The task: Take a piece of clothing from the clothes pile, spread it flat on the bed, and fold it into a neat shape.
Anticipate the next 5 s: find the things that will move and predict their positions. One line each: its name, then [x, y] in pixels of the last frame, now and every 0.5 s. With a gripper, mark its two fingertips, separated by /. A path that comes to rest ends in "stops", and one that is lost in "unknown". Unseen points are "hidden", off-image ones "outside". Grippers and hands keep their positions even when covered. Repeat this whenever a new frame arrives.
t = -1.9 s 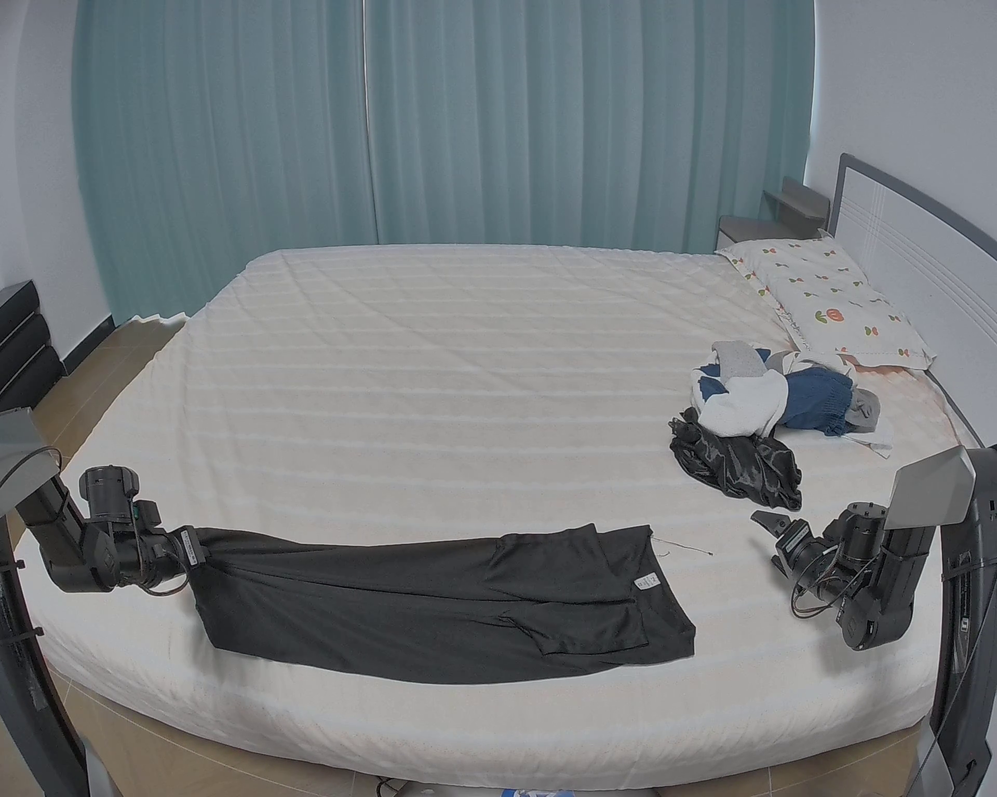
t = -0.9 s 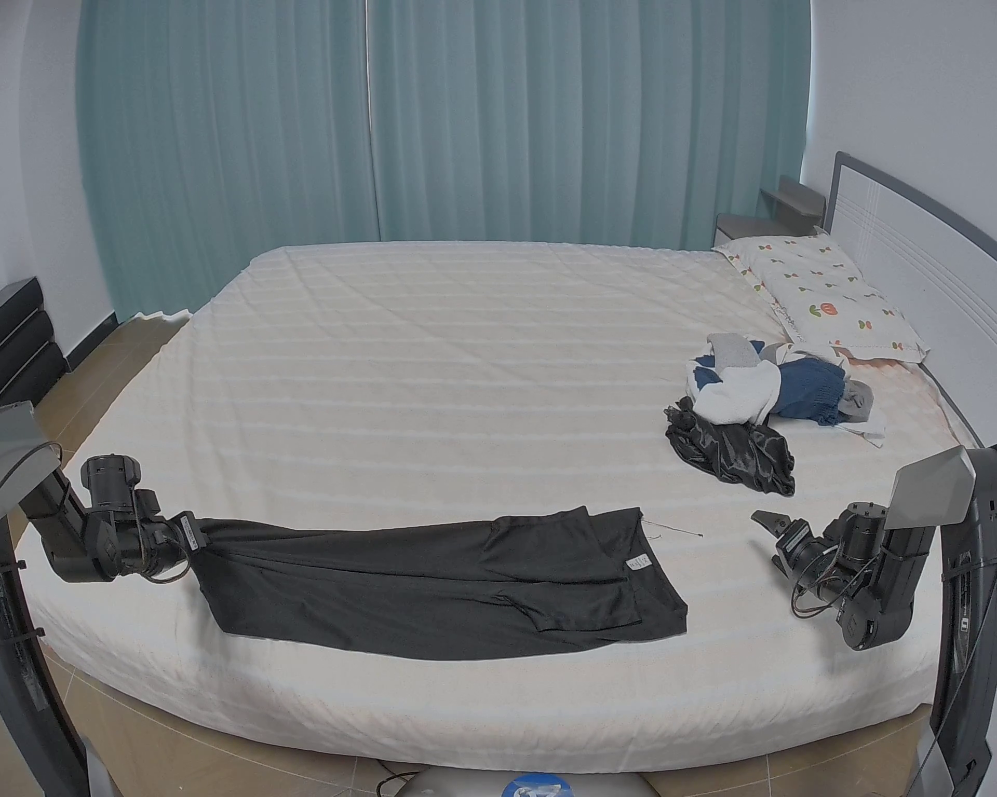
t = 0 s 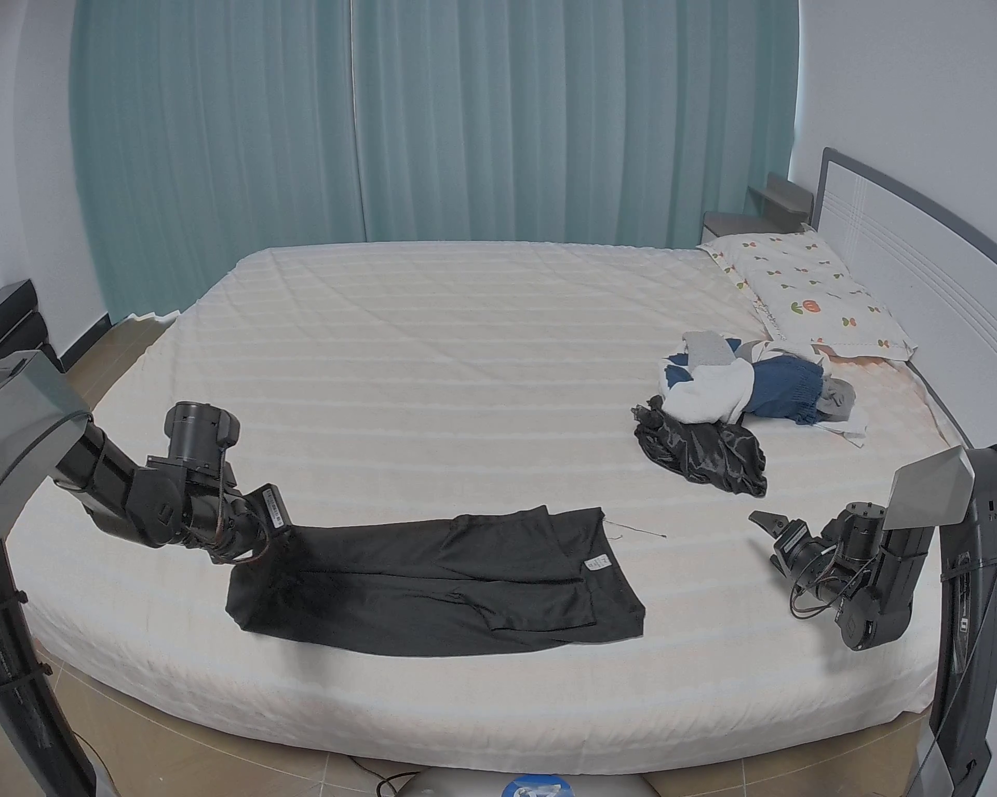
black trousers: [436, 584] [414, 584] [389, 588] [393, 592] [393, 592] [393, 589] [396, 578] [407, 569] [464, 570] [530, 572] [574, 576]
robot's left gripper: [277, 531]/[282, 528] [359, 504]/[365, 501] [431, 511]/[436, 508] [434, 539]/[490, 503] [381, 590]/[443, 545] [339, 611]/[387, 556] [330, 606]/[375, 549] [313, 588]/[351, 527] [306, 581]/[341, 520] stops
robot's right gripper: [757, 510]/[776, 552] [757, 510]/[776, 552] [756, 511]/[776, 552] [755, 514]/[776, 554] [755, 515]/[776, 555] [755, 515]/[775, 556] [754, 516]/[776, 555] [755, 511]/[776, 551] [742, 507]/[765, 546] [688, 520]/[723, 546] [641, 561]/[689, 567]

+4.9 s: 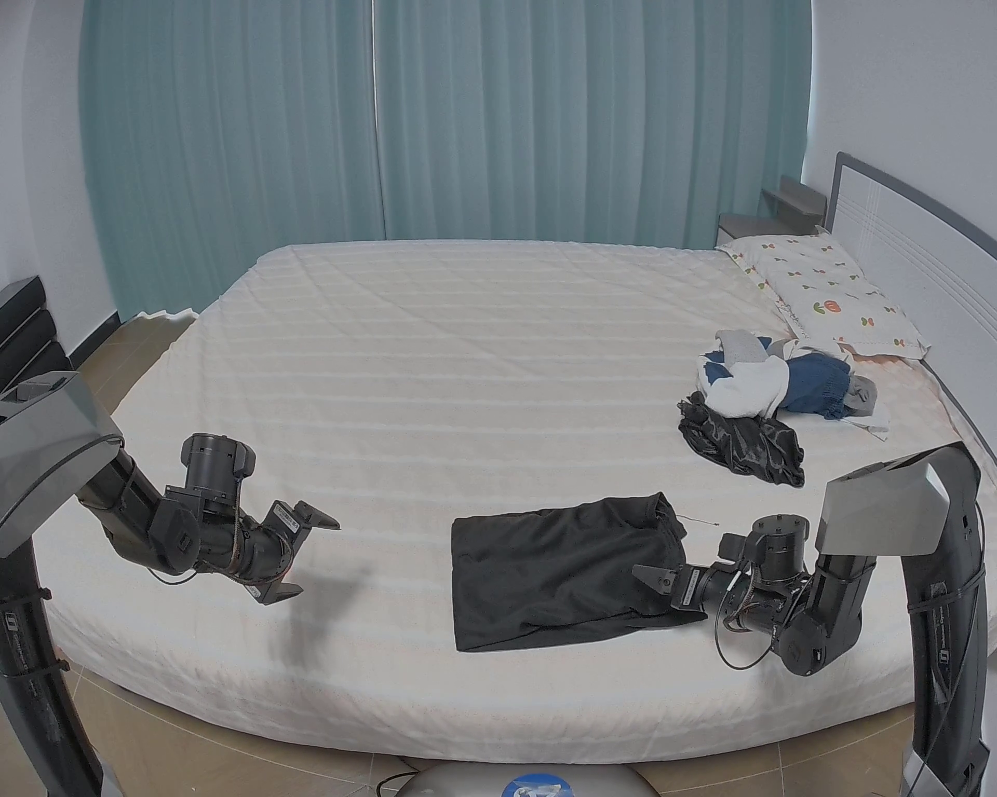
black trousers: [573, 574] [575, 581] [576, 579] [580, 579] [581, 594] stops
robot's right gripper: [641, 561]/[688, 567] [651, 572]/[698, 576] [696, 586]/[700, 586] [691, 602]/[724, 603] [686, 546]/[732, 554] [650, 501]/[694, 520] [664, 510]/[669, 512] [683, 503]/[685, 504] [672, 489]/[708, 514] [687, 575]/[729, 595] [708, 622]/[725, 627]

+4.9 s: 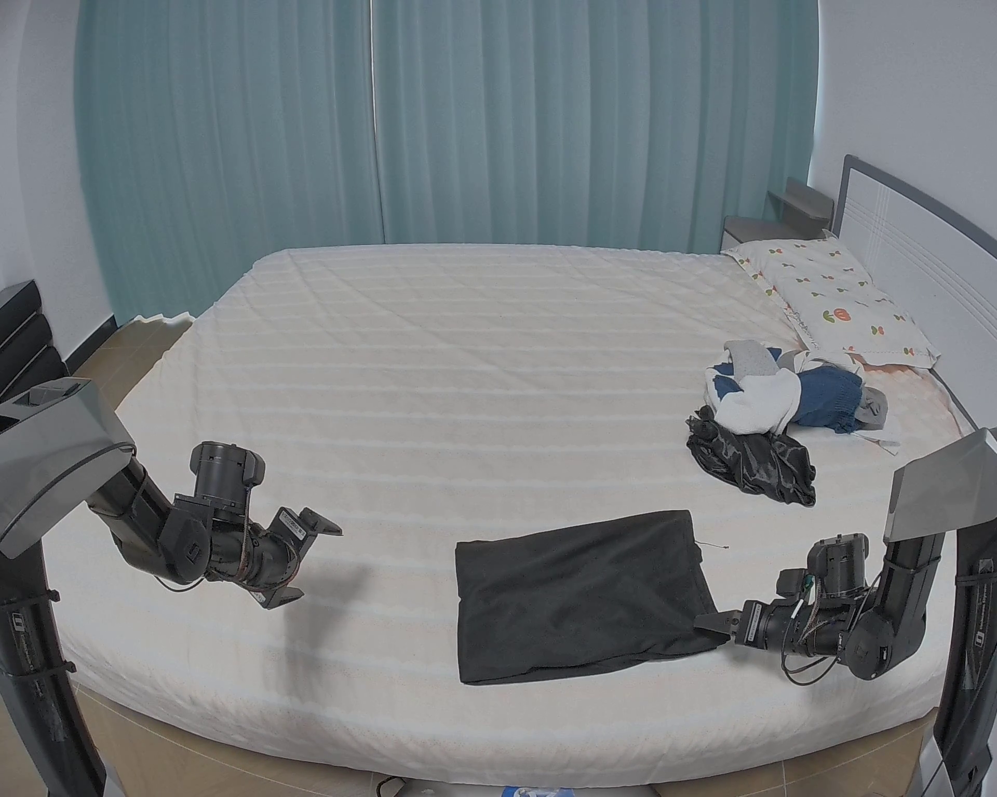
black trousers: [586, 598] [587, 598] [589, 599] [589, 596] [581, 582] [573, 568] [567, 562] [513, 562] [508, 571] stops
robot's left gripper: [304, 590]/[340, 531] [304, 590]/[340, 531] [304, 590]/[340, 532] [305, 590]/[341, 531] [305, 589]/[341, 531] [304, 589]/[341, 530] [306, 585]/[343, 526] [307, 584]/[343, 525] [318, 577]/[355, 518] [348, 552]/[392, 500] [360, 545]/[411, 507]
robot's right gripper: [698, 614]/[732, 624] [725, 631]/[727, 632] [711, 598]/[748, 621] [738, 558]/[764, 592] [736, 567]/[762, 601] [735, 569]/[762, 603] [735, 569]/[762, 603] [736, 570]/[763, 604] [735, 574]/[762, 608] stops

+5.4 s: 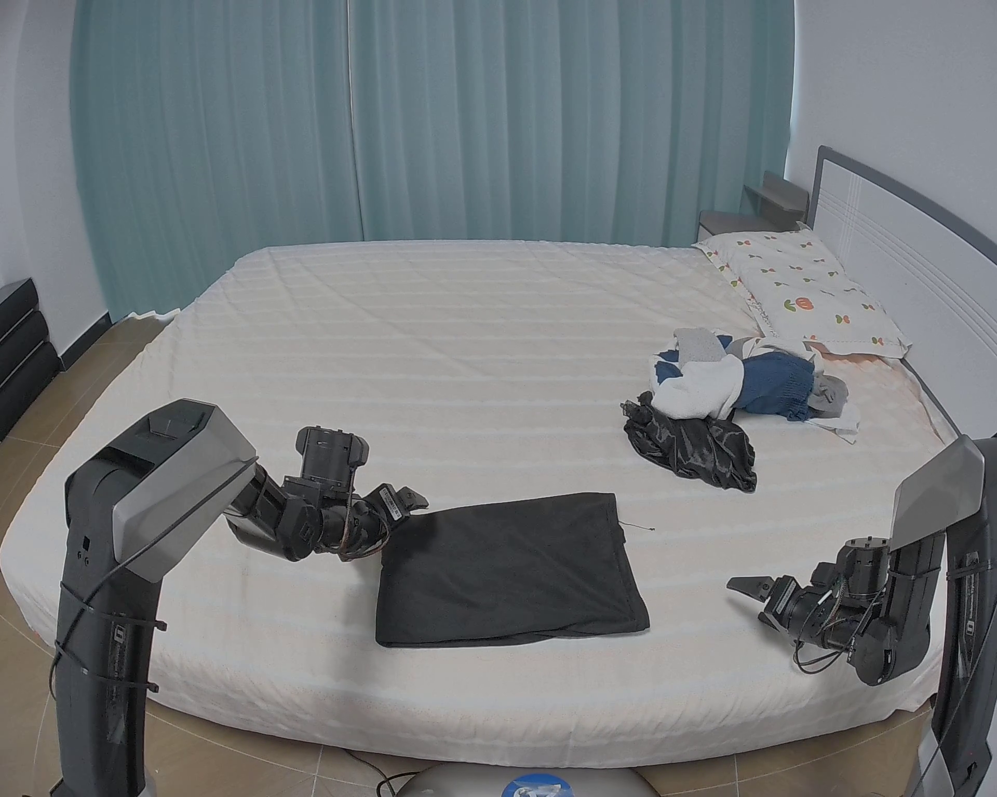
robot's left gripper: [374, 539]/[425, 503] [394, 508]/[397, 506] [387, 507]/[390, 504] [368, 533]/[413, 494] [383, 555]/[434, 529] [373, 547]/[425, 520] [381, 560]/[433, 540] [360, 546]/[403, 509] [345, 537]/[385, 497] stops
robot's right gripper: [732, 578]/[761, 611] [732, 578]/[761, 611] [732, 578]/[761, 611] [732, 578]/[761, 611] [732, 578]/[761, 611] [732, 579]/[761, 612] [731, 579]/[760, 612] [696, 552]/[728, 581] [605, 544]/[647, 565] [562, 548]/[606, 562] [573, 556]/[577, 557]

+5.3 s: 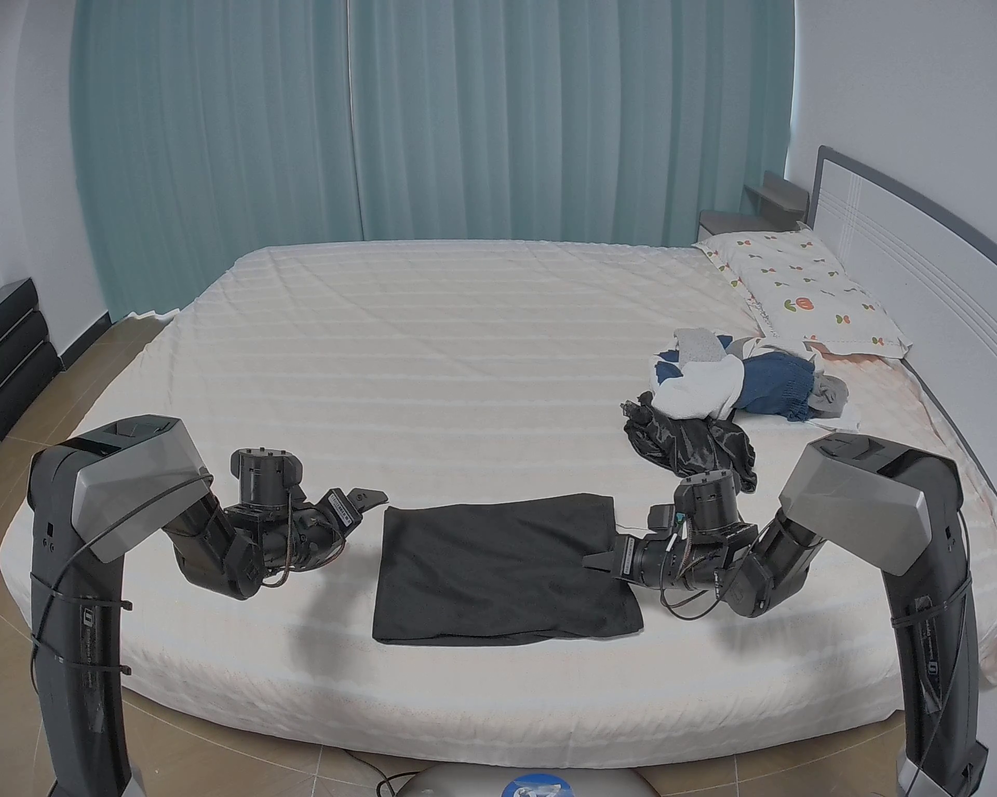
black trousers: [505, 571] [508, 573] [511, 574] [511, 574] [509, 574] [519, 573] [530, 573] [544, 575] [542, 578] [537, 582] [534, 587]
robot's right gripper: [587, 554]/[591, 555] [601, 550]/[604, 551] [581, 541]/[626, 557] [558, 558]/[605, 573] [550, 564]/[573, 571] [572, 559]/[577, 560] [591, 554]/[596, 556] [607, 559]/[612, 561] [619, 561]/[624, 563] [598, 562]/[641, 577] [621, 525]/[665, 552]

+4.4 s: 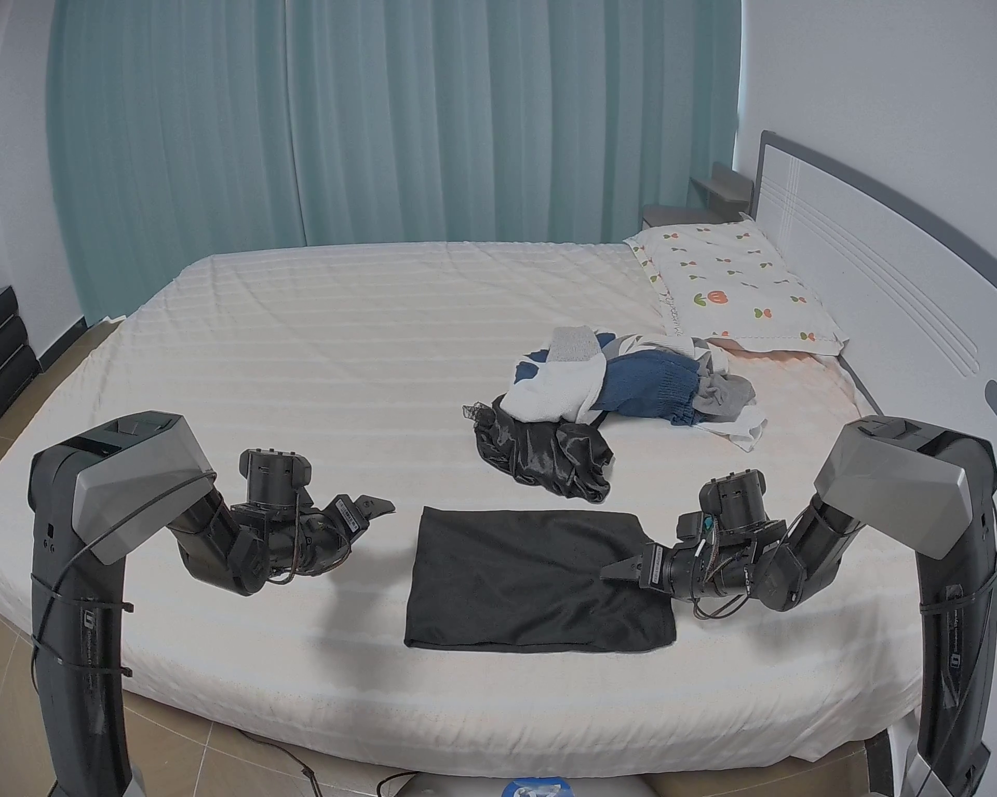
robot's right gripper: [604, 565]/[635, 576] [621, 532]/[666, 554] [637, 526]/[643, 531] [653, 499]/[671, 522] [627, 499]/[662, 538] [649, 505]/[651, 507] [649, 489]/[666, 509] [657, 544]/[696, 571] [639, 607]/[678, 618] [670, 625]/[673, 626] [661, 631]/[686, 634]

